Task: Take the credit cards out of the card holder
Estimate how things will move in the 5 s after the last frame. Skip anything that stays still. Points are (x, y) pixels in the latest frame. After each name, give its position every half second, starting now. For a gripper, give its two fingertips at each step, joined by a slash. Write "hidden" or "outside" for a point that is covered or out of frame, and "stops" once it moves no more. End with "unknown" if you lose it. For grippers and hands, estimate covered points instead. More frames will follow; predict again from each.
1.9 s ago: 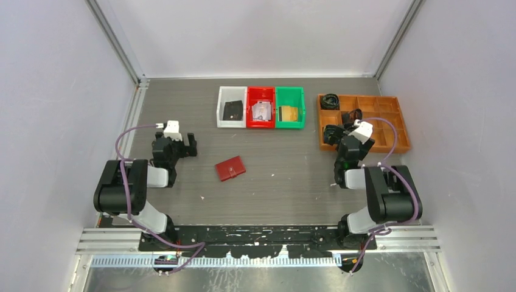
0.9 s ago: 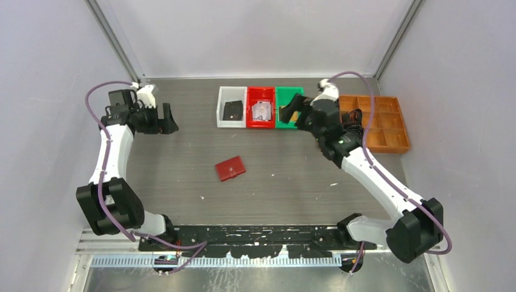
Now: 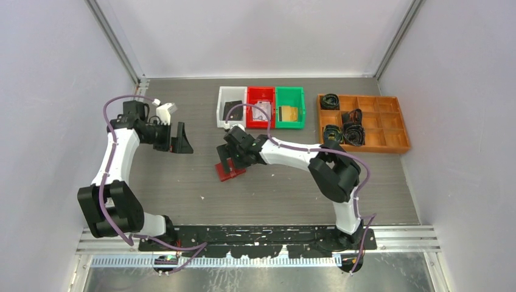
red card holder: (231, 168) (231, 168) (224, 172) (231, 161) (224, 159) (221, 150) (219, 142) (221, 134) (222, 116) (229, 128) (233, 138)
robot's left gripper: (176, 148)/(193, 150) (176, 149)/(193, 151) (177, 149)/(193, 151) (190, 149)/(204, 153) (201, 152)/(210, 159) (196, 146)/(205, 165) (198, 134)/(209, 157) (201, 131)/(202, 132) (203, 109)/(204, 110) (214, 125)/(215, 126) (219, 135)/(219, 136)
robot's right gripper: (226, 171)/(246, 164) (223, 172)/(242, 165) (230, 168)/(233, 167) (236, 157)/(236, 157) (225, 153)/(226, 152) (220, 133)/(221, 133) (213, 130)/(214, 130) (208, 123)/(217, 128) (241, 130)/(256, 134) (248, 134)/(263, 128) (234, 145)/(245, 133)

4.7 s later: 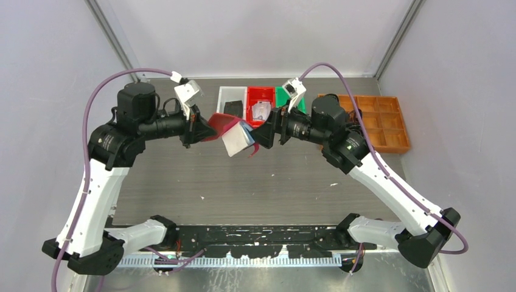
red card holder: (233, 133) (234, 143) (231, 146) (227, 148) (223, 150) (225, 154) (230, 160) (228, 157) (225, 146) (211, 147) (209, 154)
black credit card: hidden (244, 153) (239, 155) (232, 157) (226, 158) (230, 162) (237, 165) hidden hidden hidden hidden
robot's left gripper: (217, 130)/(217, 131) (219, 140)/(219, 141) (210, 136)/(215, 151) (208, 150)/(214, 171) (208, 138)/(212, 143) (209, 141)/(210, 143) (216, 150)/(217, 155) (211, 147)/(220, 167) (208, 147)/(223, 167) (200, 139)/(220, 158) (193, 136)/(212, 155)
robot's right gripper: (247, 135)/(260, 126) (230, 147)/(236, 139) (233, 144)/(234, 142) (229, 137)/(231, 136) (220, 149)/(223, 148) (229, 162)/(236, 158) (245, 166)/(246, 164) (246, 162)/(248, 160) (238, 150)/(241, 149) (214, 152)/(217, 151) (218, 161)/(222, 160)

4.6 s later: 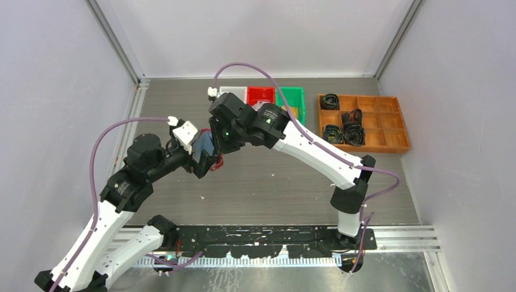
red card holder: (208, 148) (209, 157) (212, 169) (213, 177) (213, 180) (216, 182) (217, 186) (220, 174) (224, 154) (225, 145) (220, 150)
black credit card: hidden (215, 167) (218, 175) (221, 184) (223, 186) (225, 190) (226, 194) (228, 186) (229, 170) (227, 161) (222, 166)
robot's left gripper: (198, 137)/(217, 156) (191, 135)/(211, 153) (202, 152)/(208, 162) (205, 165)/(205, 168) (207, 165)/(207, 167) (208, 171)/(208, 173) (211, 175)/(212, 177) (209, 157)/(216, 180) (203, 146)/(216, 160) (213, 140)/(214, 141) (216, 144)/(216, 144)
robot's right gripper: (214, 153)/(218, 152) (218, 162)/(221, 160) (224, 174)/(227, 172) (230, 185)/(231, 182) (233, 183)/(234, 181) (229, 179)/(230, 167) (218, 179)/(217, 169) (216, 167)/(216, 166) (233, 148)/(233, 148) (234, 141)/(234, 141) (228, 142)/(228, 140)

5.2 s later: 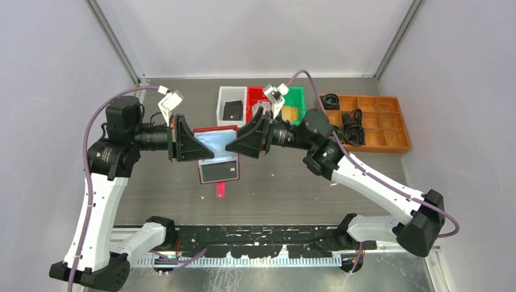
red card holder: (217, 155) (214, 168) (216, 171) (222, 155) (224, 146) (223, 142) (223, 146) (220, 147) (218, 151) stops
black credit card: (218, 171) (212, 185) (212, 187) (215, 168) (215, 157) (212, 153) (211, 154) (210, 154) (209, 158) stops
robot's left gripper: (214, 152)/(214, 153) (210, 167)/(210, 168) (208, 163)/(210, 177) (209, 145)/(213, 157) (205, 144)/(210, 153) (210, 153)/(210, 154) (208, 154)/(209, 155) (207, 153)/(208, 154) (208, 157)/(208, 158) (207, 164)/(207, 165) (209, 160)/(209, 161)
robot's right gripper: (225, 148)/(226, 139) (219, 163)/(219, 153) (219, 167)/(219, 167) (229, 150)/(229, 149) (231, 146)/(231, 145) (230, 138)/(230, 137) (240, 122)/(246, 117) (223, 147)/(227, 143) (220, 158)/(221, 156) (216, 163)/(216, 162) (217, 159)/(217, 159)

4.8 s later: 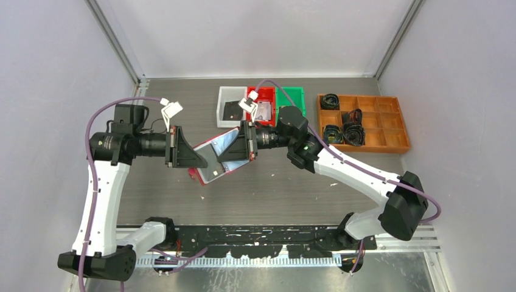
red card holder: (219, 156) (219, 153) (219, 150) (220, 148) (220, 148) (222, 149) (216, 146) (202, 142) (199, 144) (201, 147) (205, 152)
black credit card: (209, 162) (210, 157) (213, 153) (216, 151) (216, 151) (219, 151) (245, 126) (245, 97) (237, 99) (234, 108) (233, 111)
robot's left gripper: (208, 162)/(209, 162) (210, 155)/(211, 156) (211, 154)/(211, 155) (211, 152)/(211, 153) (211, 153)/(211, 154) (211, 154)/(211, 155) (208, 151)/(209, 153) (191, 145)/(193, 147) (190, 148)/(192, 150) (191, 151)/(193, 152) (197, 157)/(198, 159)
robot's right gripper: (216, 161)/(217, 161) (220, 154)/(220, 154) (223, 149)/(223, 149) (227, 148)/(227, 148) (225, 146)/(223, 147) (224, 146)/(224, 146) (253, 126)/(253, 126) (251, 92)/(251, 92) (237, 97)/(237, 97) (226, 100)/(233, 103) (208, 113)/(229, 111)

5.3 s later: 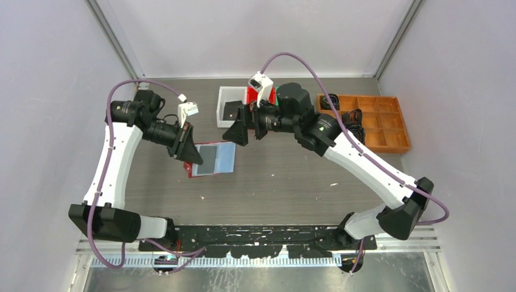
red card holder: (211, 159) (215, 163) (218, 167) (222, 171) (223, 173) (224, 173) (226, 172) (227, 172) (225, 169) stops
robot's left gripper: (202, 160)/(203, 161) (205, 163)/(205, 165) (207, 171)/(207, 173) (208, 170)/(208, 172) (208, 168)/(209, 177) (207, 172)/(207, 175) (206, 171)/(206, 177) (205, 170)/(206, 174) (206, 170)/(206, 171) (198, 161)/(199, 163) (203, 163)/(203, 164)
robot's right gripper: (223, 138)/(239, 127) (221, 159)/(229, 143) (220, 162)/(224, 144) (215, 163)/(215, 161) (216, 163)/(216, 163) (220, 160)/(220, 159) (220, 159)/(220, 158) (222, 159)/(222, 158) (223, 162)/(222, 158) (219, 162)/(218, 156) (217, 161)/(217, 160)

